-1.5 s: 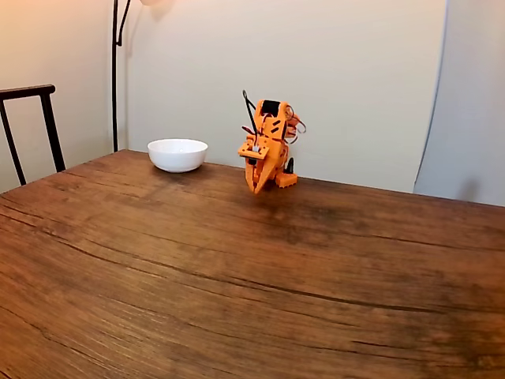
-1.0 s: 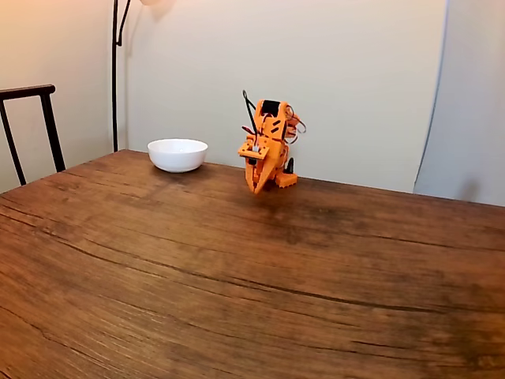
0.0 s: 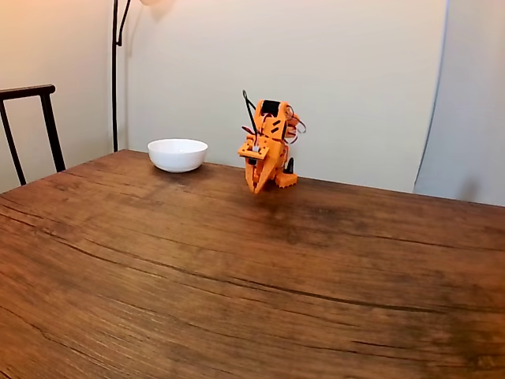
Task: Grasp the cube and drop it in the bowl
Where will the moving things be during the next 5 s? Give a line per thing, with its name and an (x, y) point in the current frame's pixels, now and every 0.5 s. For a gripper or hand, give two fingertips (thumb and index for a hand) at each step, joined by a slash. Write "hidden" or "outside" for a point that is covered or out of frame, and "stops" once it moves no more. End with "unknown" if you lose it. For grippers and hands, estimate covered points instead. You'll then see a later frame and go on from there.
blue cube: hidden hidden hidden hidden hidden hidden hidden hidden hidden (183, 101) (269, 223)
human hand: outside outside outside outside outside outside outside outside (181, 147)/(165, 148) (190, 105)/(172, 110) (273, 215)/(257, 226)
gripper: (253, 189)/(253, 189) (253, 189)/(253, 189) (253, 189)/(253, 189) (253, 189)/(253, 189) (253, 189)/(253, 189) (253, 189)/(253, 189) (274, 192)/(274, 192) (265, 191)/(265, 191) stops

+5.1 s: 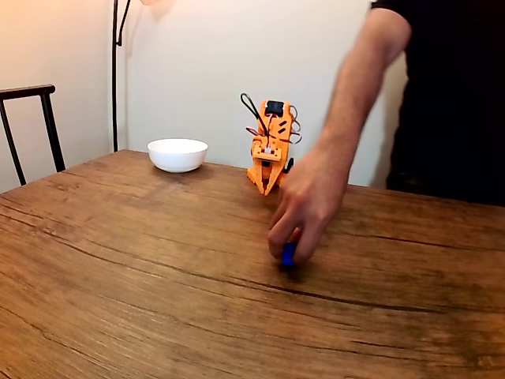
blue cube: (290, 253) (291, 253) (292, 253) (294, 253) (294, 253) (294, 253) (294, 253) (294, 253) (294, 249) (294, 239) (295, 230)
gripper: (265, 191)/(265, 191) (265, 191)/(265, 191) (265, 191)/(265, 191) (265, 190)/(265, 190) (280, 138)/(280, 138) (291, 142)/(286, 143) (315, 196)/(284, 196) (325, 235)/(288, 236) (326, 258)/(288, 258) (323, 260)/(303, 261) (322, 251)/(309, 251)

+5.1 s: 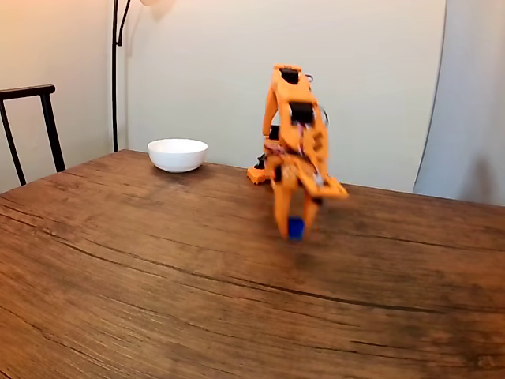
blue cube: (295, 228) (254, 179) (213, 130) hidden hidden hidden hidden hidden hidden hidden hidden
gripper: (316, 236)/(302, 237) (242, 147)/(233, 147) (191, 114)/(194, 117) (177, 120)/(183, 124) (178, 120)/(193, 128) (204, 96)/(204, 97) (250, 88)/(249, 88) (278, 79)/(277, 79) (273, 122)/(273, 122) (268, 155)/(268, 155) (268, 175)/(268, 175)

